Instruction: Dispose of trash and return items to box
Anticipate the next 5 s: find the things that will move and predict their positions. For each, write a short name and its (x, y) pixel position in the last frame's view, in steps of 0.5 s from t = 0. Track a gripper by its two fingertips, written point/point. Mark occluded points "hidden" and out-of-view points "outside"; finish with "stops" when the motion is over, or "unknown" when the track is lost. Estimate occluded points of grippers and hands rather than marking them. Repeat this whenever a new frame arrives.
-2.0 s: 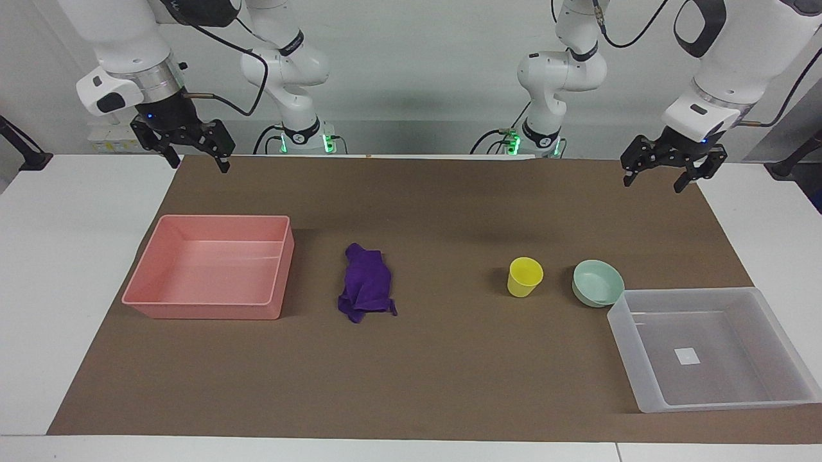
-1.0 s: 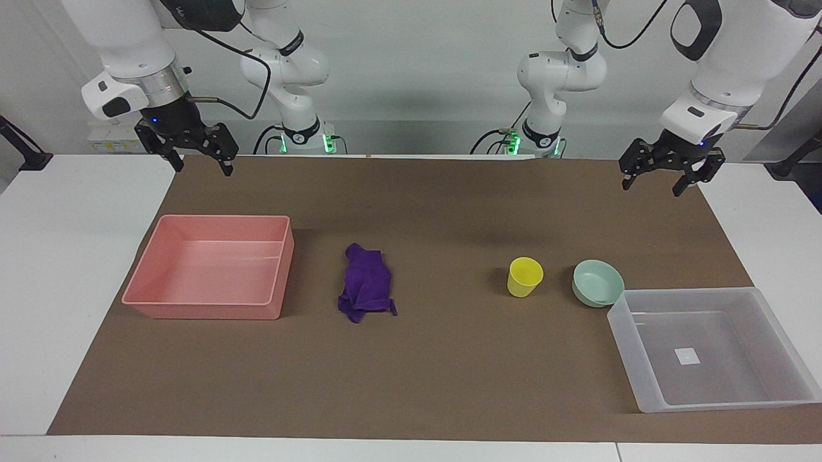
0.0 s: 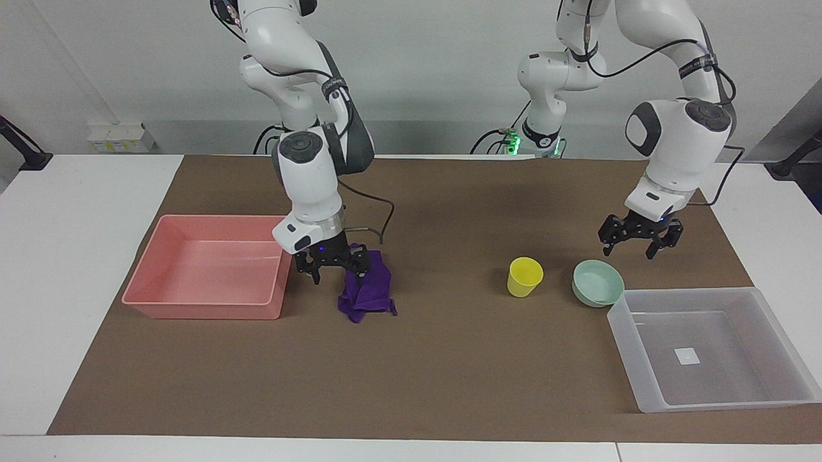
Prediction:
purple cloth: (367, 284) (367, 284) (366, 288) (357, 283) (320, 249) (267, 243) (230, 261) (223, 271) (230, 272) stops
pale green bowl: (597, 282) (597, 282) (597, 283) (598, 285) (627, 286) (669, 311) (704, 346) (713, 361) (705, 362) stops
robot's left gripper: (608, 256)/(647, 259) (602, 281)/(639, 282) (603, 290)/(624, 290) (618, 283)/(619, 283) (645, 278)/(646, 278) (705, 318)/(706, 318) (744, 352)/(745, 352) (732, 358)/(733, 358) (719, 359)/(739, 357) (701, 341)/(747, 342) (639, 276)/(683, 281)
robot's right gripper: (319, 282)/(358, 283) (340, 286)/(375, 284) (350, 289)/(367, 288) (356, 279)/(359, 279) (328, 235)/(332, 235) (231, 226)/(235, 226) (197, 252)/(200, 252) (215, 268)/(224, 269) (201, 259)/(238, 261) (233, 227)/(274, 231) (213, 183)/(259, 187)

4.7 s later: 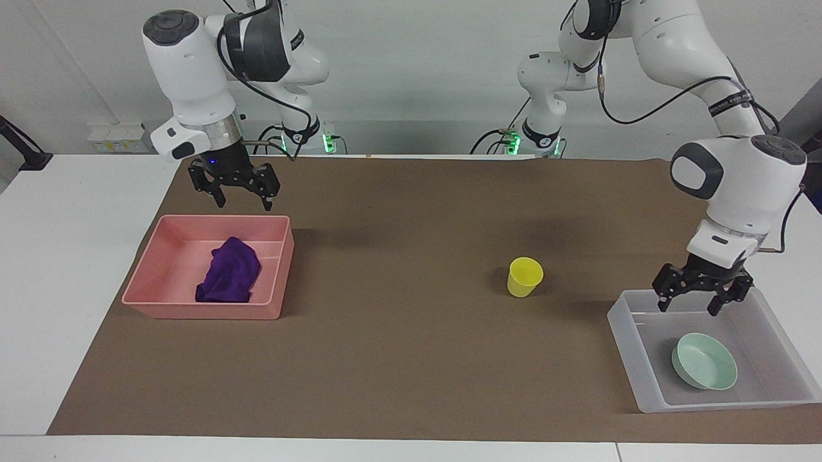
yellow cup: (524, 276) (524, 276) (524, 276) (524, 276) (533, 273) (565, 271) (655, 290) (708, 315) (722, 338) (716, 349) (711, 351)
robot's left gripper: (665, 308)/(711, 311) (606, 261)/(646, 267) (546, 264)/(584, 266) (524, 273)/(551, 275) (535, 275)/(536, 275) (575, 272)/(576, 272) (671, 289)/(673, 289) (727, 308)/(729, 308) (739, 341)/(740, 340) (728, 347)/(730, 347) (719, 348)/(729, 346)
robot's right gripper: (224, 204)/(267, 207) (204, 165)/(251, 169) (187, 159)/(234, 163) stops

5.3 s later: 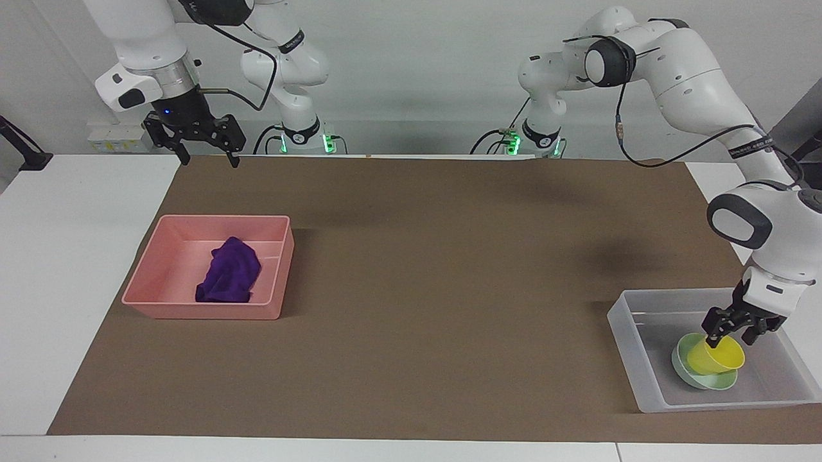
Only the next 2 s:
robot's left gripper: (715, 345)/(746, 342) (698, 303)/(744, 308) (659, 231)/(707, 239) (639, 208)/(688, 216) (638, 191)/(685, 197)

